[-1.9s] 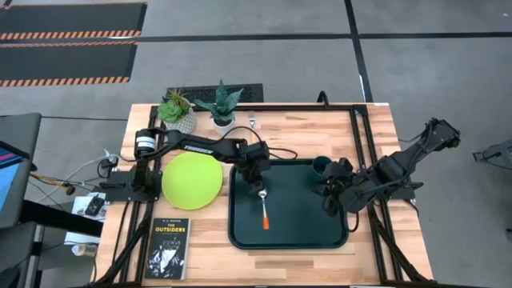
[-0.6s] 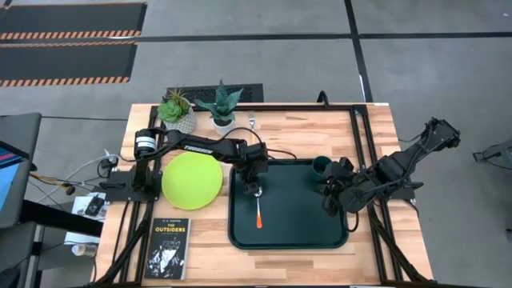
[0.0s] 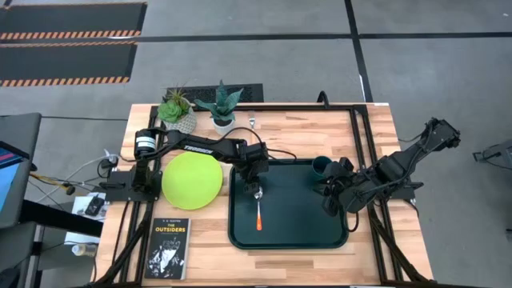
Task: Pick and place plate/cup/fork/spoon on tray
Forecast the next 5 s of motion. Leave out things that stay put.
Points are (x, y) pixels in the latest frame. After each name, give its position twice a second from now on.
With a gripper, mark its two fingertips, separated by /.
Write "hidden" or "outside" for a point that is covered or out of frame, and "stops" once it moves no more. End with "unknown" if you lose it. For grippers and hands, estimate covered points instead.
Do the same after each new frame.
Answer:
wooden-handled fork: (253, 133) (253, 133) (253, 133) (253, 133) (253, 133) (253, 133) (253, 133) hidden (254, 143) (247, 160) (245, 171)
robot's left gripper: (259, 184)/(259, 187) (264, 161)/(266, 164) (251, 128)/(259, 134) (253, 133)/(263, 138) (253, 138)/(264, 142) (250, 143)/(259, 145) (255, 145)/(257, 146) (259, 142)/(262, 143) (250, 146)/(252, 147) (243, 174)/(246, 174) (240, 185)/(243, 186)

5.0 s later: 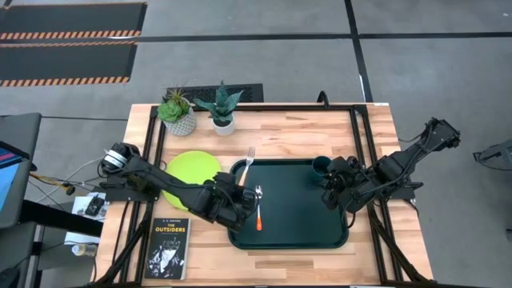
wooden-handled fork: (245, 171) (246, 184) (246, 198) (245, 200) (244, 202) (245, 204) (246, 204) (246, 204) (247, 207) stops
robot's left gripper: (240, 185)/(243, 186) (242, 194)/(245, 195) (243, 208)/(246, 209) (245, 210)/(248, 210) (244, 210)/(247, 210) (243, 214)/(246, 214) (246, 212)/(249, 213) (245, 215)/(248, 214) (245, 217)/(250, 218) (238, 218)/(249, 219) (233, 197)/(245, 201)

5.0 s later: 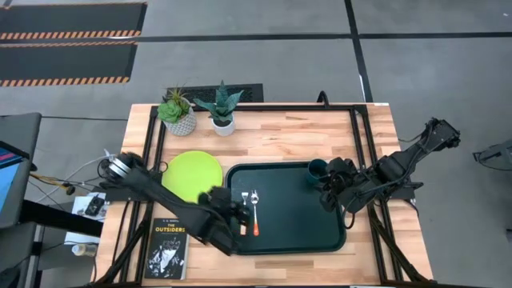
lime green plate: (192, 180) (192, 180) (192, 180) (192, 180) (192, 180) (192, 180) (192, 180) (193, 180) (196, 180) (201, 175) (206, 170)
dark teal cup: (317, 172) (317, 172) hidden hidden hidden hidden hidden hidden hidden hidden (327, 177)
robot's left gripper: (233, 197)/(245, 201) (213, 205)/(222, 215) (198, 185)/(207, 192) (186, 158)/(198, 162) (186, 148)/(197, 153) (179, 143)/(189, 149) (179, 149)/(189, 155) (173, 159)/(184, 162) (176, 168)/(182, 169) (176, 167)/(178, 167) (181, 165)/(181, 165)
robot's right gripper: (313, 187)/(318, 180) (301, 205)/(306, 197) (292, 218)/(296, 209) (293, 202)/(296, 193) (294, 189)/(298, 180) (289, 181)/(294, 173) stops

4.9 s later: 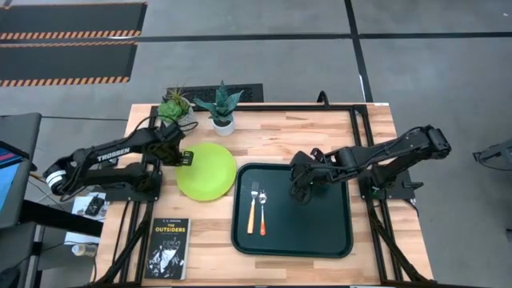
orange-handled spoon: (262, 213) (262, 213) (262, 213) (262, 213) (262, 213) (262, 213) (259, 213) (255, 213) (246, 213) (236, 214) (236, 214)
wooden-handled fork: (253, 207) (253, 207) (253, 207) (253, 207) (253, 207) (253, 207) (249, 207) (245, 208) (236, 208) (226, 210) (226, 210)
lime green plate: (206, 171) (208, 166) (206, 158) (210, 154) (214, 150) (214, 150) (214, 150) (213, 150) (212, 150) (212, 150) (214, 144)
dark green tray: (292, 210) (292, 210) (292, 210) (292, 210) (292, 210) (292, 210) (289, 210) (285, 209) (276, 209) (266, 210) (266, 210)
dark teal cup: (327, 177) (327, 177) (327, 177) (327, 177) (327, 177) (326, 176) (321, 173) (316, 171) (305, 170) (294, 170) (294, 170)
robot's left gripper: (181, 165)/(181, 165) (183, 162)/(183, 162) (181, 157)/(181, 157) (182, 156)/(182, 156) (185, 152)/(185, 152) (185, 151)/(185, 151) (185, 151)/(185, 151) (184, 150)/(184, 150) (184, 149)/(184, 149) (184, 148)/(184, 148) (185, 143)/(185, 143)
robot's right gripper: (289, 179)/(294, 172) (297, 181)/(302, 174) (333, 201)/(336, 198) (360, 215)/(360, 215) (366, 210)/(366, 210) (357, 199)/(357, 199) (348, 197)/(349, 197) (342, 194)/(342, 194) (333, 193)/(334, 193) (325, 193)/(325, 193) (330, 192)/(330, 192)

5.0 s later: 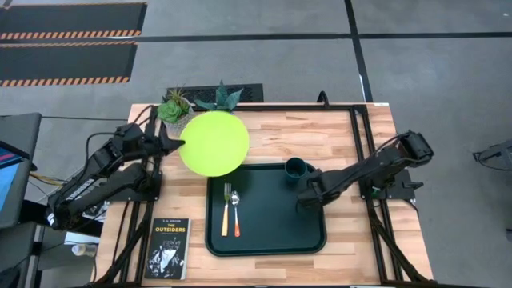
lime green plate: (214, 144) (218, 146) (236, 153) (263, 184) (274, 213) (278, 213) stops
robot's left gripper: (185, 143)/(185, 143) (190, 144)/(190, 144) (205, 148)/(205, 148) (231, 171)/(231, 171) (247, 195)/(247, 195) (252, 204)/(252, 204) (255, 199)/(255, 199) stops
robot's right gripper: (330, 192)/(330, 192) (340, 187)/(340, 187) stops

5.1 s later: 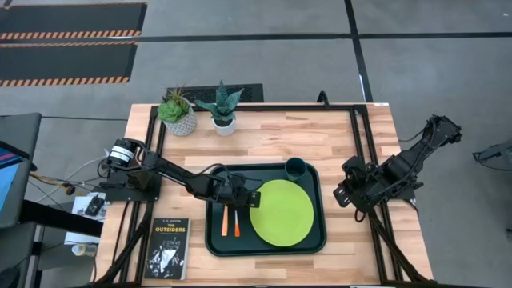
robot's left gripper: (256, 200)/(256, 200) (255, 201)/(257, 201) (255, 201)/(260, 202) (255, 201)/(263, 202) (258, 199)/(263, 202) (226, 160)/(223, 166) (151, 143)/(137, 156) (147, 147)/(138, 160) (185, 170)/(177, 181) (190, 178)/(183, 189) (196, 177)/(191, 188)
robot's right gripper: (339, 186)/(340, 185) (339, 186)/(340, 185) (339, 186)/(340, 185) (338, 185)/(339, 184) (324, 183)/(324, 182) (319, 147)/(319, 146) (338, 115)/(338, 114) (363, 110)/(363, 109) (340, 137)/(340, 137) (326, 146)/(326, 146) (324, 147)/(325, 146)

